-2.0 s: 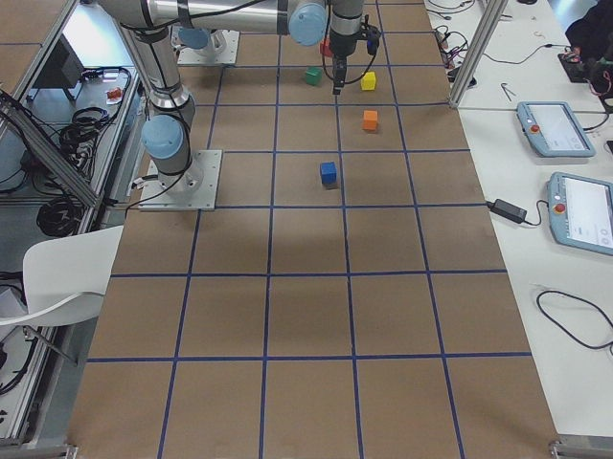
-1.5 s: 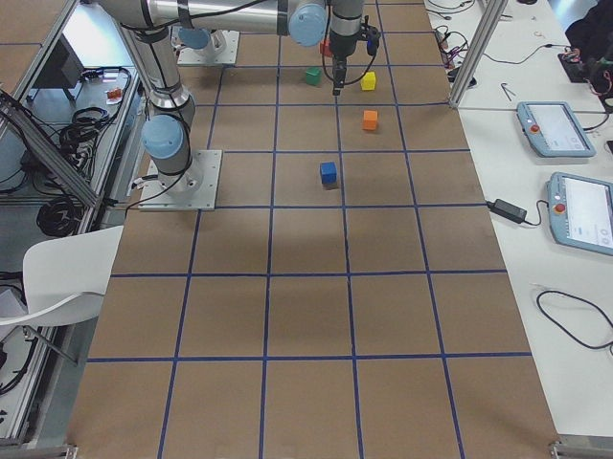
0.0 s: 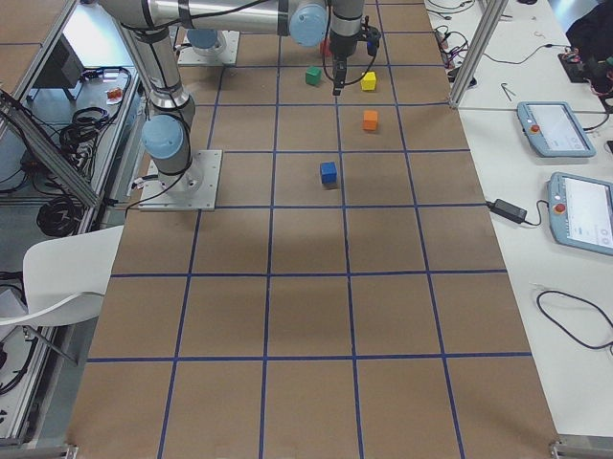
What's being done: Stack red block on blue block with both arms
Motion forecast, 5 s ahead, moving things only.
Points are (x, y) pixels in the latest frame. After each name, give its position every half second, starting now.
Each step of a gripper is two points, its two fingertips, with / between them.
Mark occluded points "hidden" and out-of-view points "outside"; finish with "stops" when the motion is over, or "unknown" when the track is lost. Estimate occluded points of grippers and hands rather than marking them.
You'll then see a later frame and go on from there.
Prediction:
red block: (328, 48) (328, 48) (328, 48) hidden (349, 56) (347, 68) (345, 86) (343, 100) stops
robot's left gripper: (343, 9)/(338, 20) (335, 31)/(327, 41) (332, 38)/(324, 47) (335, 37)/(331, 43) (349, 42)/(348, 49) (347, 68)/(347, 76) (340, 87)/(339, 95) (347, 78)/(344, 90) (357, 30)/(356, 41) outside outside
robot's right gripper: (336, 75)/(336, 94) (336, 75)/(336, 94) (335, 76)/(335, 95) (334, 77)/(334, 96) (334, 78)/(334, 97) (334, 78)/(334, 97) (334, 78)/(334, 97) (333, 79)/(333, 98) (335, 79)/(335, 98) (342, 75)/(346, 93) (344, 73)/(352, 89)

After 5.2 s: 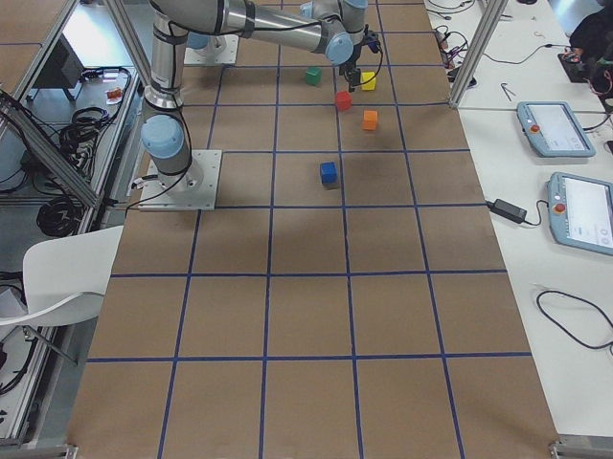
red block: (343, 100) (343, 100) (343, 100) (343, 100) (343, 100) (344, 100) (344, 99) (338, 123) (334, 139) (332, 151) (329, 162)
robot's right gripper: (343, 75)/(351, 90) (339, 80)/(348, 95) (339, 84)/(347, 100) (338, 88)/(346, 103) (338, 93)/(344, 104) (338, 89)/(343, 99) (342, 91)/(344, 103) (337, 110)/(338, 122) (334, 139)/(336, 151) (331, 152)/(334, 164) (327, 153)/(330, 166)

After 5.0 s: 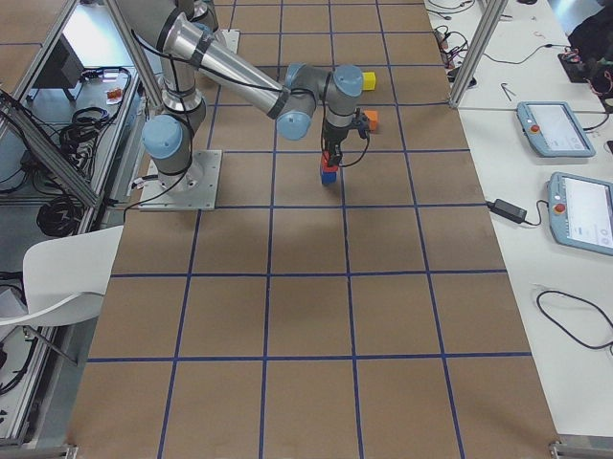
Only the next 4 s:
robot's right gripper: (327, 154)/(330, 166) (326, 155)/(328, 167) (325, 153)/(329, 168) (327, 148)/(331, 166) (323, 124)/(327, 146) (323, 91)/(323, 112) (318, 75)/(318, 94) (316, 71)/(316, 89) (315, 71)/(316, 89)

